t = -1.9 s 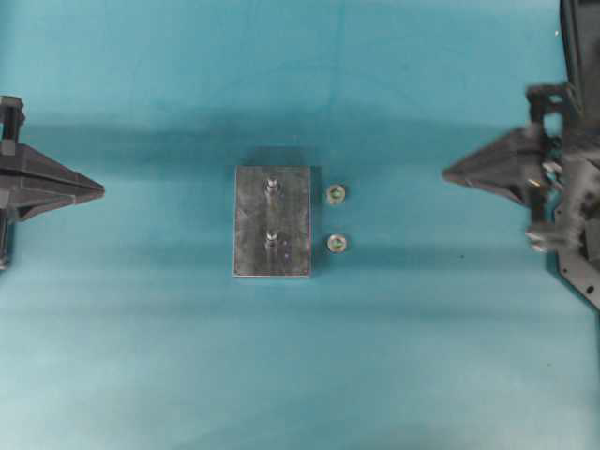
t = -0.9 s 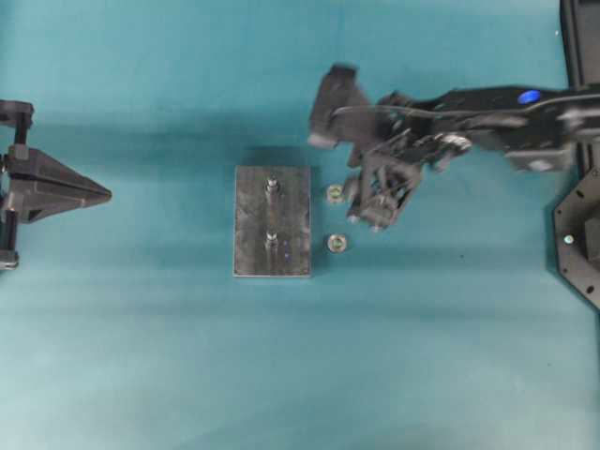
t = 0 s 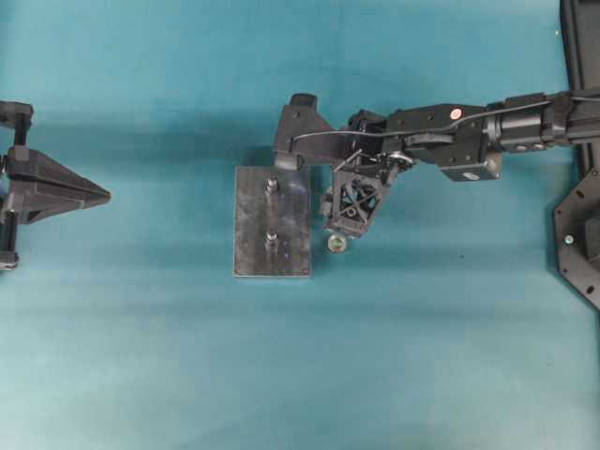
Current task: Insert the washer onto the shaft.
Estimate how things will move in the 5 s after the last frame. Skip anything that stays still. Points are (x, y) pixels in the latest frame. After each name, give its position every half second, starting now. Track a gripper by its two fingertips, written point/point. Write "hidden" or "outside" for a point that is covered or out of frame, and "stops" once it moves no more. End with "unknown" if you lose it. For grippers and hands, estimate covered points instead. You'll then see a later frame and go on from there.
robot's right gripper: (331, 209)/(343, 166) (336, 209)/(346, 171) (334, 201)/(339, 183) (317, 181)/(322, 162) (281, 175)/(285, 155) (276, 182)/(280, 162) (277, 185)/(281, 165) (278, 194)/(290, 144) (321, 216)/(333, 165) (334, 261)/(343, 211) (333, 268)/(343, 220)

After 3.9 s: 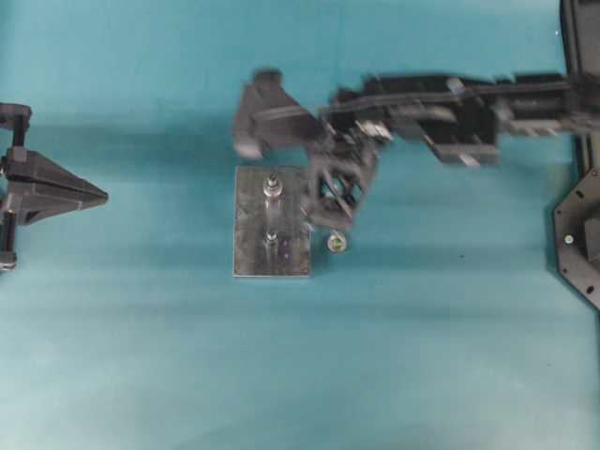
robot's right gripper: (313, 204)/(325, 152) (331, 258)/(340, 208) (333, 268)/(343, 220) (337, 263)/(345, 226) (340, 253)/(344, 235) (327, 230)/(332, 209) (282, 224)/(285, 202) (275, 230)/(278, 209) stops

